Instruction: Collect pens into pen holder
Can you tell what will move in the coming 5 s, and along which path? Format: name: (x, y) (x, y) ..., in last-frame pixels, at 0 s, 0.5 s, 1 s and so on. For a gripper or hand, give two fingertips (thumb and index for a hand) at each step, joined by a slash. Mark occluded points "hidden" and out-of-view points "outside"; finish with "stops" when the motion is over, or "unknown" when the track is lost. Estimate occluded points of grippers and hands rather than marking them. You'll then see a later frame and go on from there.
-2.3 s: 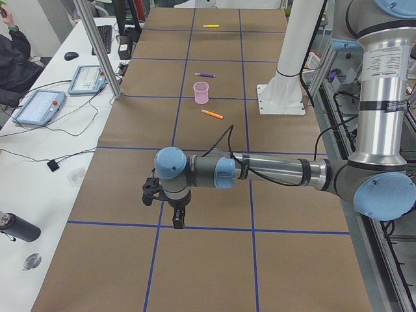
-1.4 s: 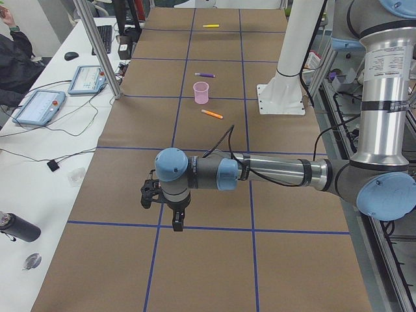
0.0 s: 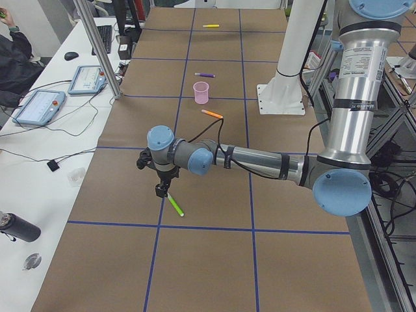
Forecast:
robot's left gripper: (166, 196)/(176, 178) (164, 196)/(176, 181) (162, 200)/(174, 186) (163, 205)/(175, 191) (165, 206)/(177, 193) (166, 207)/(176, 196) (168, 207)/(176, 198) stops

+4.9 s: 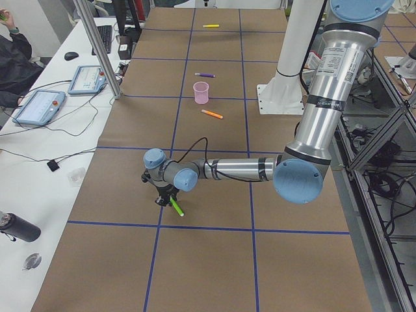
green pen: (175, 204) (174, 198) (168, 179) (156, 138) (143, 97) (140, 80) (142, 78) (144, 76) (145, 76) (145, 77) (157, 75)
robot's left gripper: (170, 206)/(175, 200) (172, 203)/(174, 201) (162, 184)/(164, 181) (135, 136)/(137, 133) (132, 92)/(133, 89) (138, 80)/(139, 77) (140, 78)/(142, 75) stops
robot's right gripper: (206, 7)/(207, 3) (205, 7)/(206, 2) (203, 7)/(204, 2) (205, 8)/(205, 3) (205, 14)/(204, 9) (207, 20)/(206, 16) (209, 25)/(208, 20) (208, 27)/(207, 23) (208, 28)/(207, 25) stops

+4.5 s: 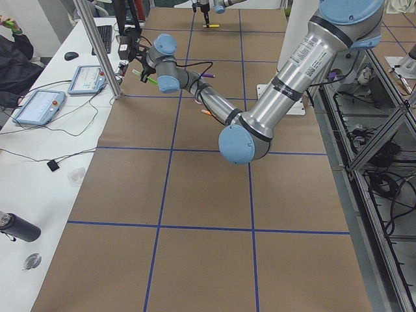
green pen: (145, 77) (157, 75) (170, 73) (181, 74) (189, 79) (197, 84) (199, 87) (200, 90) stops
yellow pen: (211, 26) (205, 23) (199, 20) (193, 18) (189, 16) (185, 15) (182, 17) (179, 21) (176, 25) (181, 36) (185, 47)
robot's left gripper: (142, 79)/(143, 76) (142, 77)/(143, 74) (154, 69)/(156, 67) (178, 73)/(179, 71) (188, 78)/(190, 75) (194, 83)/(196, 80) (195, 83)/(199, 75) (196, 84)/(202, 70) (195, 90)/(200, 77) (199, 104)/(204, 92) (208, 111)/(213, 100)
robot's right gripper: (207, 29)/(207, 26) (206, 28)/(206, 27) (198, 25)/(198, 24) (188, 19)/(188, 18) (182, 16)/(182, 15) (180, 15)/(180, 14) (177, 13)/(176, 12) (170, 11)/(170, 11) (171, 22)/(171, 22) (176, 34)/(176, 34) (182, 45)/(181, 45)

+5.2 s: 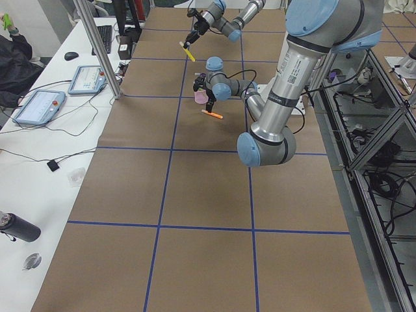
yellow pen: (187, 51) (187, 53) (187, 53) (187, 53) (187, 53) (187, 53) (187, 53) (187, 55) (187, 57) (191, 67) (196, 77)
orange pen: (212, 114) (212, 114) (212, 114) (212, 114) (212, 114) (212, 114) (212, 114) (208, 110) (198, 102) (190, 94) (181, 87)
robot's left gripper: (209, 112)/(214, 101) (209, 115)/(213, 105) (208, 115)/(212, 106) (208, 115)/(211, 108) (208, 116)/(211, 109) (208, 116)/(210, 111) (208, 116)/(210, 112) (208, 113)/(209, 112) (197, 105)/(198, 102) (182, 95)/(183, 92) (175, 87)/(176, 85)
robot's right gripper: (183, 48)/(182, 48) (183, 51)/(182, 51) (183, 51)/(182, 51) (182, 50)/(181, 50) (182, 50)/(181, 50) (182, 50)/(181, 50) (182, 50)/(181, 50) (182, 50)/(181, 50) (182, 53)/(182, 53) (186, 65)/(186, 64) (193, 75)/(193, 75)

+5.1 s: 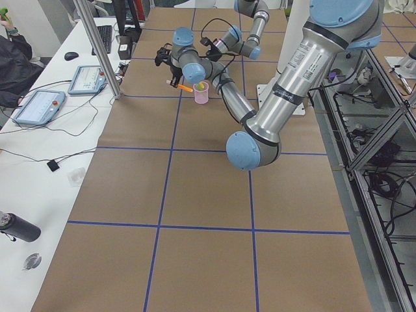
yellow pen: (197, 79) (198, 83) (200, 88) (201, 91) stops
orange pen: (180, 86) (176, 78) (173, 70) (172, 65) (176, 68) (181, 72) (187, 75) (194, 79) (197, 81) (196, 83) (197, 85)
robot's left gripper: (175, 87)/(176, 85) (174, 86)/(175, 84) (167, 75)/(169, 72) (164, 63)/(166, 60) (172, 66)/(173, 63) (177, 71)/(178, 68) (181, 74)/(182, 72) (192, 76)/(193, 74) (194, 80)/(195, 77) stops
robot's right gripper: (194, 76)/(193, 75) (195, 78)/(193, 75) (201, 68)/(198, 62) (202, 60)/(202, 53) (201, 61)/(202, 54) (197, 69)/(200, 62) (198, 75)/(201, 68) stops

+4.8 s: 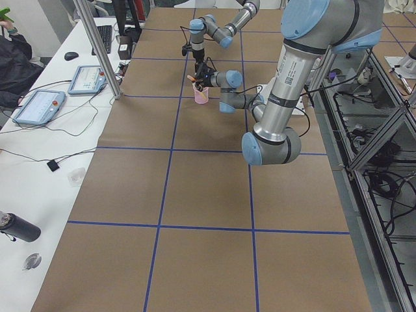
orange pen: (196, 84) (198, 87) (199, 90) stops
person's hand: (6, 23)/(1, 20) (6, 23)/(1, 20) (6, 23)/(1, 20) (6, 23)/(1, 20) (6, 23)/(1, 20) (7, 23)/(2, 19) (8, 22)/(3, 17) (9, 21)/(4, 16) (11, 23)/(7, 18) (13, 25)/(10, 19) (15, 26)/(12, 21)
robot's left gripper: (193, 82)/(194, 79) (192, 83)/(194, 80) (191, 87)/(197, 74) (191, 87)/(197, 73) (191, 87)/(197, 73) (191, 87)/(197, 73) (190, 87)/(196, 73) (184, 91)/(190, 77) (170, 117)/(175, 102) (158, 148)/(165, 133) (152, 173)/(164, 161)
robot's right gripper: (199, 77)/(201, 69) (199, 77)/(202, 69) (200, 78)/(203, 70) (201, 78)/(203, 71) (202, 77)/(203, 74) (202, 76)/(203, 75) (202, 76)/(202, 74) (196, 68)/(197, 67) (189, 57)/(190, 56) (190, 60)/(189, 59) (195, 65)/(194, 64)

